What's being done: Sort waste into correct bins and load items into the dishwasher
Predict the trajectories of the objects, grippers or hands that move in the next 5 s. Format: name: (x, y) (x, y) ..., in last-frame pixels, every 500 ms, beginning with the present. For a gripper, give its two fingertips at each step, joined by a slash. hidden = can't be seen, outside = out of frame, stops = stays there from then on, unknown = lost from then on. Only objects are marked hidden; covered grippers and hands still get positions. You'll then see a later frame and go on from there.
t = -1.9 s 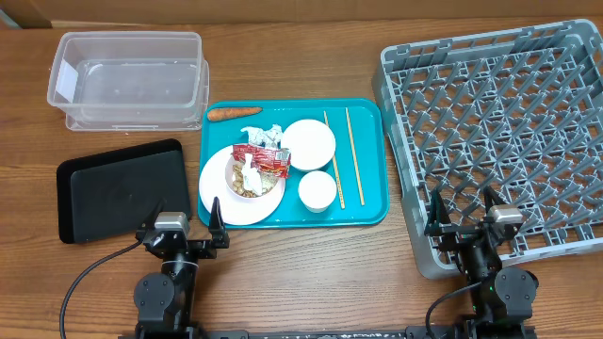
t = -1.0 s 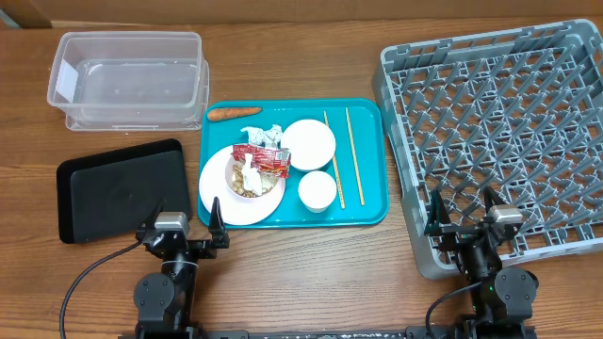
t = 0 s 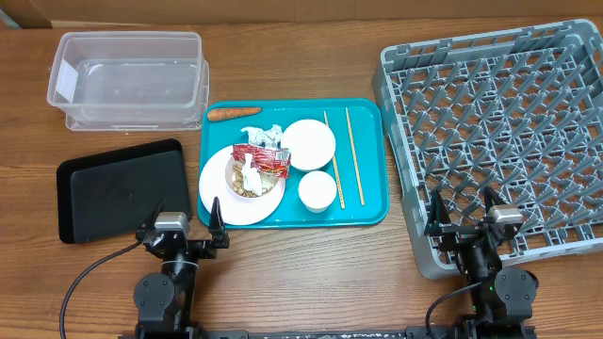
robot's left gripper: (166, 200)/(216, 199) (166, 200)/(216, 199) (166, 200)/(216, 199) (166, 202)/(216, 201) (158, 199)/(210, 197) (158, 188)/(212, 184) (191, 163)/(238, 159) (230, 169)/(258, 165) (238, 172)/(258, 171) (241, 169)/(253, 168) (247, 171)/(247, 171)
robot's right gripper: (436, 191)/(485, 188) (436, 191)/(485, 188) (436, 191)/(485, 188) (437, 191)/(485, 189) (452, 178)/(503, 181) (454, 156)/(509, 165) (451, 154)/(505, 162) stops

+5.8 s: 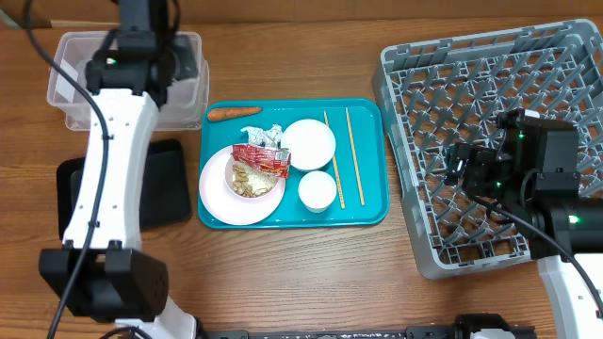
red wrapper: (262, 159) (262, 159) (262, 159) (262, 159) (258, 165) (254, 170) (230, 103) (173, 76) (162, 96) stops
robot's left gripper: (168, 60)/(168, 60) (155, 81)/(182, 69) (224, 153)/(258, 139) (233, 163)/(255, 147) (232, 167)/(249, 154) (240, 164)/(240, 163) (195, 65)/(195, 65) (141, 52)/(142, 51) (162, 69)/(185, 56) (234, 113)/(265, 105) (240, 138)/(268, 132)

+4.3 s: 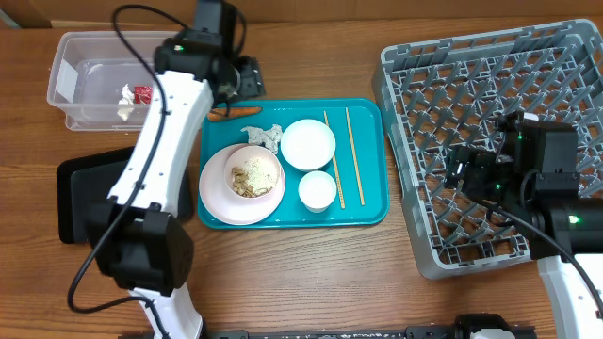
crumpled white napkin: (264, 137) (264, 137) (258, 132) (252, 127) (227, 97) (154, 60) (166, 90) stops
robot's left gripper: (225, 97)/(257, 87) (237, 136)/(266, 130) (251, 133)/(258, 132) (248, 115)/(248, 115) (228, 79)/(228, 79) (138, 51)/(145, 46) (136, 81)/(158, 68) (175, 102)/(199, 94) (216, 162)/(244, 160) (257, 164)/(285, 165) (284, 181)/(309, 184)

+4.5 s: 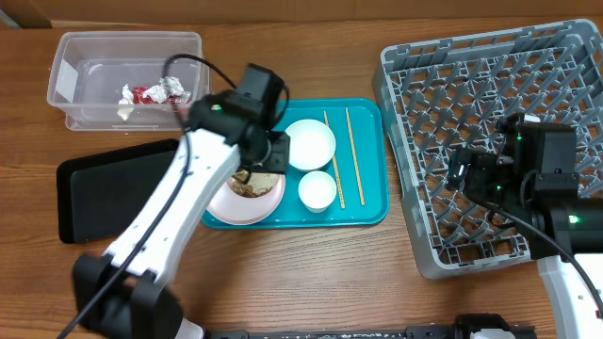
white cup: (318, 191) (316, 190) (314, 189) (331, 151) (350, 109) (370, 121) (374, 121) (369, 133) (384, 257) (385, 308) (387, 297)
wooden chopstick: (354, 156) (354, 156) (354, 156) (354, 156) (354, 156) (354, 156) (354, 156) (354, 156) (348, 108) (351, 109) (353, 109)
robot's left gripper: (257, 164)/(285, 165) (284, 181)/(309, 184) (298, 190)/(298, 190) (314, 149)/(314, 149) (334, 115)/(334, 114) (355, 126)/(355, 125) (359, 126)/(359, 126) (357, 129)/(360, 122) (351, 133)/(359, 126) (337, 142)/(350, 136) (327, 157)/(345, 151)
robot's right gripper: (452, 162)/(506, 171) (452, 162)/(506, 171) (452, 162)/(506, 171) (464, 129)/(518, 143) (380, 145)/(406, 120) (377, 145)/(395, 111) (379, 141)/(389, 113) (379, 143)/(388, 115) (381, 142)/(395, 119) (381, 142)/(398, 119) (386, 134)/(412, 117)

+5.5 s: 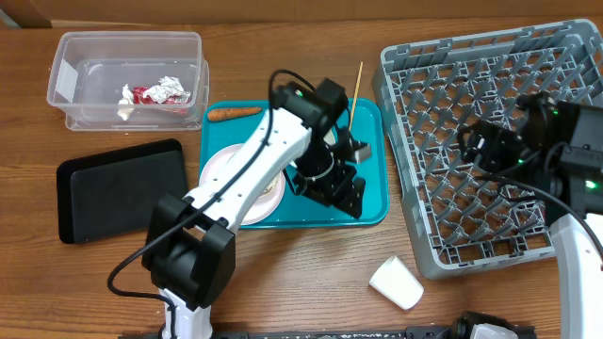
white cup: (397, 282) (398, 282) (399, 281) (397, 282) (397, 287) (385, 277) (339, 168) (326, 113) (347, 126) (357, 129) (357, 129)
robot's left gripper: (331, 206)/(359, 216) (340, 224)/(367, 236) (378, 259)/(404, 271) (387, 270)/(403, 277) (391, 279)/(396, 281) (392, 275)/(392, 275) (334, 152)/(334, 152) (311, 105)/(311, 104) (339, 128)/(339, 128) (341, 123)/(341, 123) (341, 122)/(341, 122)
robot's right gripper: (460, 136)/(499, 149) (481, 148)/(521, 168) (481, 149)/(521, 169) (481, 149)/(521, 170) (481, 149)/(521, 169) (481, 150)/(521, 170) (473, 143)/(515, 160) (418, 142)/(432, 124) (380, 151)/(389, 126) (374, 149)/(383, 125) (371, 153)/(371, 125)

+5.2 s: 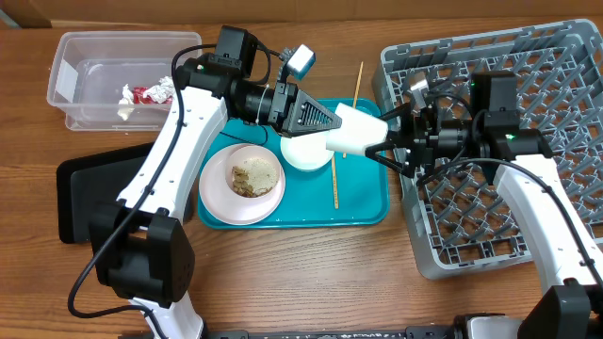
white cup: (356, 131) (354, 131) (355, 129) (405, 120) (523, 122) (577, 172) (576, 192) stops
robot's left gripper: (341, 121)/(341, 121) (340, 121)/(340, 121) (337, 125)/(340, 121) (263, 131)/(279, 127) (172, 133)/(196, 124) (169, 134)/(193, 125) (168, 134)/(193, 125) stops
robot's right gripper: (365, 154)/(365, 129) (364, 149)/(365, 130) (361, 144)/(366, 128) (394, 134)/(413, 133) (534, 126)/(564, 142) (590, 172)/outside (565, 164)/(601, 203) (571, 111)/outside (415, 83)/(461, 87) (330, 103)/(372, 100) (333, 117)/(368, 118)

